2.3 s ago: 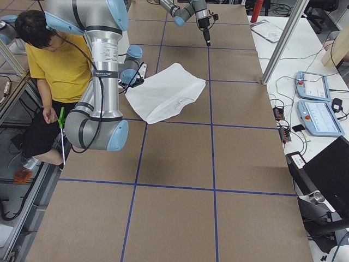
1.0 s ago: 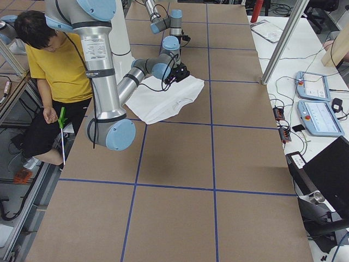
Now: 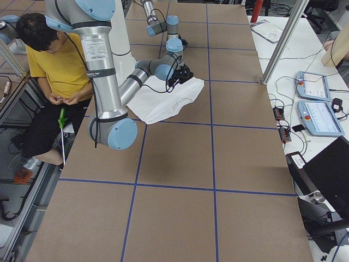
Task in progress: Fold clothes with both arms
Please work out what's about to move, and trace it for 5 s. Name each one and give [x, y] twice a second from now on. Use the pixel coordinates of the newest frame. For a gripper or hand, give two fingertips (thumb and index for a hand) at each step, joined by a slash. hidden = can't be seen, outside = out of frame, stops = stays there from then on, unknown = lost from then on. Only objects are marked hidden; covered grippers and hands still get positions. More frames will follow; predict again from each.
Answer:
white shirt: [162, 93] [168, 91] [176, 89] [187, 86] [198, 83] stops
hand on the right: [65, 99]/[65, 103] [66, 101]/[64, 105] [66, 102]/[63, 107] [65, 102]/[63, 106] [63, 102]/[63, 105] [64, 102]/[63, 106] [65, 103]/[64, 107] [61, 102]/[60, 105] [56, 99]/[54, 103] stops
robot's left gripper: [172, 65]/[175, 67] [179, 65]/[179, 65] [205, 61]/[205, 61] [226, 64]/[227, 64] [231, 59]/[233, 60] [229, 48]/[231, 49] [226, 43]/[228, 43] [225, 41]/[227, 41] [225, 38]/[227, 38] stops
robot's right gripper: [185, 80]/[173, 88] [185, 81]/[173, 88] [185, 81]/[173, 88] [184, 81]/[173, 88] [181, 78]/[170, 85] [171, 77]/[163, 86] [165, 83]/[160, 91] [166, 87]/[163, 95] [167, 94]/[163, 102] [165, 92]/[160, 100] [169, 85]/[159, 91]

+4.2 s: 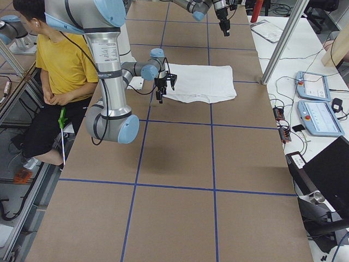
hand on the left: [55, 100]/[53, 104] [56, 100]/[55, 104] [57, 101]/[56, 104] [58, 102]/[57, 105] [60, 102]/[60, 105] [63, 99]/[62, 102] [53, 74]/[52, 77] [47, 59]/[46, 60] [47, 55]/[46, 52] [46, 53]/[45, 48] [46, 53]/[44, 48]
hand on the right: [53, 98]/[51, 102] [56, 98]/[54, 102] [58, 99]/[56, 102] [59, 99]/[57, 103] [61, 100]/[60, 104] [64, 101]/[62, 105] [64, 102]/[64, 106] [65, 103]/[66, 107] [68, 103]/[68, 108] stops
robot's left gripper: [226, 36]/[228, 36] [226, 36]/[228, 36] [226, 36]/[228, 36] [226, 36]/[228, 35] [226, 35]/[228, 35] [226, 35]/[228, 35] [211, 40]/[213, 40] [187, 55]/[189, 55] [171, 59]/[174, 60] [165, 60]/[168, 61] [162, 62]/[165, 64]
robot's right gripper: [165, 95]/[161, 103] [167, 87]/[160, 95] [169, 84]/[159, 91] [167, 88]/[157, 93] [166, 91]/[158, 94] [162, 92]/[162, 92] stops

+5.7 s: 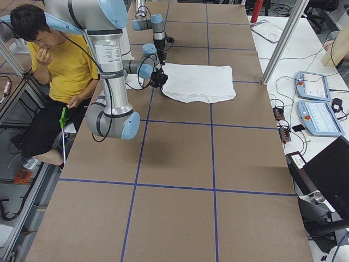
white shirt: [198, 83] [195, 82] [191, 82] [191, 82] [197, 83] [200, 83] [203, 83] stops
hand on the left: [46, 52]/[44, 47] [46, 52]/[44, 47] [46, 52]/[44, 47] [46, 51]/[44, 46] [45, 51]/[42, 46] [46, 51]/[43, 46] [47, 51]/[44, 46] [47, 52]/[44, 46] [47, 52]/[44, 47] [47, 53]/[44, 48] [53, 75]/[51, 74]
robot's left gripper: [162, 65]/[164, 66] [163, 63]/[163, 64] [157, 57]/[157, 57] [163, 51]/[163, 51] [188, 50]/[188, 50] [205, 51]/[206, 51] [214, 57]/[214, 57] [219, 60]/[220, 60] [224, 52]/[227, 54] [223, 39]/[224, 42] [222, 16]/[219, 20]
robot's right gripper: [162, 90]/[161, 90] [162, 90]/[161, 90] [154, 87]/[154, 87] [163, 79]/[162, 79] [187, 78]/[186, 78] [203, 81]/[202, 82] [215, 85]/[215, 85] [223, 89]/[219, 91] [233, 92]/[224, 99] [236, 110]/[230, 121] [233, 140]/[231, 155]

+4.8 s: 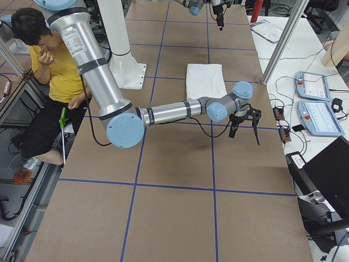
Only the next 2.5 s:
hand on the left: [47, 53]/[44, 48] [60, 98]/[59, 101] outside outside outside outside
robot's left gripper: [223, 27]/[221, 30] [220, 5]/[216, 10] outside outside stops
robot's right gripper: [236, 124]/[232, 137] [228, 155]/[228, 172] [218, 165]/[218, 184] [207, 160]/[205, 179] [206, 159]/[205, 178] [206, 156]/[206, 175]

